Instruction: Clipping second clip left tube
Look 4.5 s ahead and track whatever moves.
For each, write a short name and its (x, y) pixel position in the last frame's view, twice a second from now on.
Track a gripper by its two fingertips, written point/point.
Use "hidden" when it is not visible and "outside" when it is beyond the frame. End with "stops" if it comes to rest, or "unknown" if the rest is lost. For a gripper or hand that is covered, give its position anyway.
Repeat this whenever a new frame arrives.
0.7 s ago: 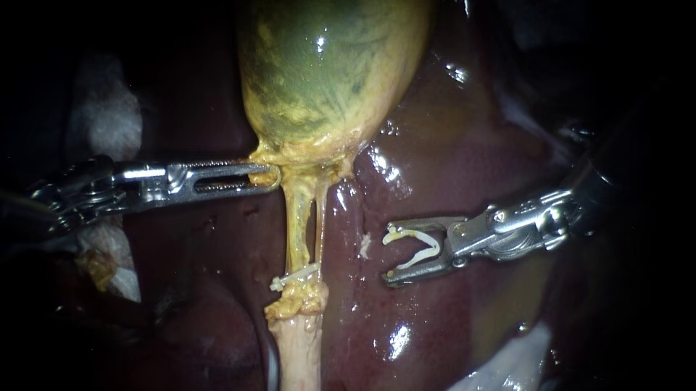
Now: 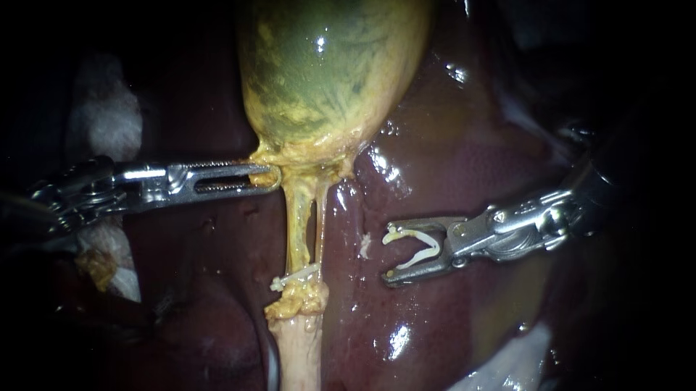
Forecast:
white surgical clip: (413, 247) (375, 244) (334, 242) (323, 246) (314, 247) (304, 252) (295, 257) (295, 261) (293, 266) (292, 268)
right gripper: (387, 226)/(383, 277) (352, 223)/(340, 269) (312, 221)/(295, 263) (303, 228)/(288, 266) (297, 231)/(280, 265) (289, 236)/(270, 268) (280, 241)/(260, 274) (280, 247)/(262, 279) (274, 259)/(264, 277) (271, 264)/(267, 273)

